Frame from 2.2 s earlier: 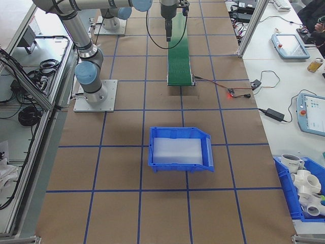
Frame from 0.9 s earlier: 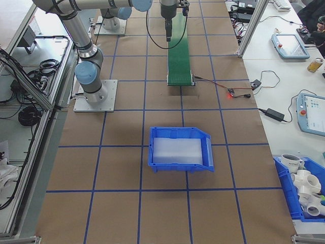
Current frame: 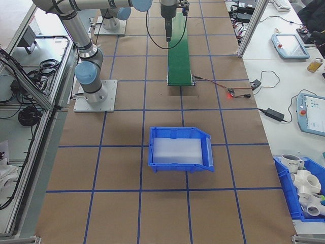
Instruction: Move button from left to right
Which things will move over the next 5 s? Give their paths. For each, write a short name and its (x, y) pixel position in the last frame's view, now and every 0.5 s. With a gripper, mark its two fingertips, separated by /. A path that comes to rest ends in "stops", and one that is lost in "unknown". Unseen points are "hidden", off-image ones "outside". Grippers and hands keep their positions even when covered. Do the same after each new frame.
green push button: hidden hidden hidden hidden hidden hidden (178, 12) (177, 15) (177, 20) (176, 24) (176, 28)

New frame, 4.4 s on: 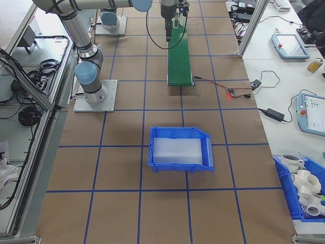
green push button: (176, 23) (176, 27) (177, 31) (177, 34) hidden hidden hidden hidden (178, 53) (178, 56) (178, 61)
robot gripper: (169, 42)/(169, 40) (169, 43)/(169, 41) (169, 45)/(169, 43) (170, 49)/(170, 47) (175, 59)/(175, 57) (180, 69)/(180, 67) stops

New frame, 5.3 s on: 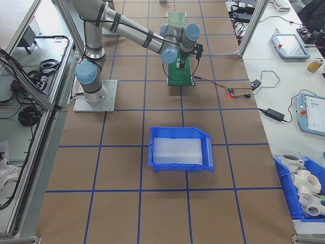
green push button: (178, 64) (178, 68) (178, 73) (179, 82) (180, 96) (181, 109) (181, 123) (181, 137) (181, 151) stops
robot gripper: (181, 68)/(181, 66) (180, 72)/(180, 69) (178, 76)/(178, 73) (178, 85)/(178, 82) (180, 99)/(179, 95) (181, 113)/(181, 109) (182, 127)/(181, 123) (183, 141)/(181, 137) (183, 156)/(181, 151) (180, 130)/(178, 126) (175, 100)/(175, 96)

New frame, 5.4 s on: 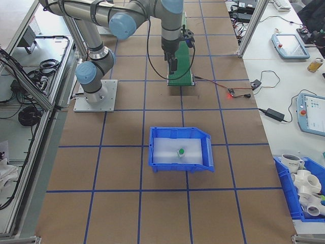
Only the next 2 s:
robot gripper: (172, 74)/(172, 71) (169, 44)/(169, 42) (175, 41)/(175, 39) (181, 38)/(181, 36) (185, 36)/(185, 34)

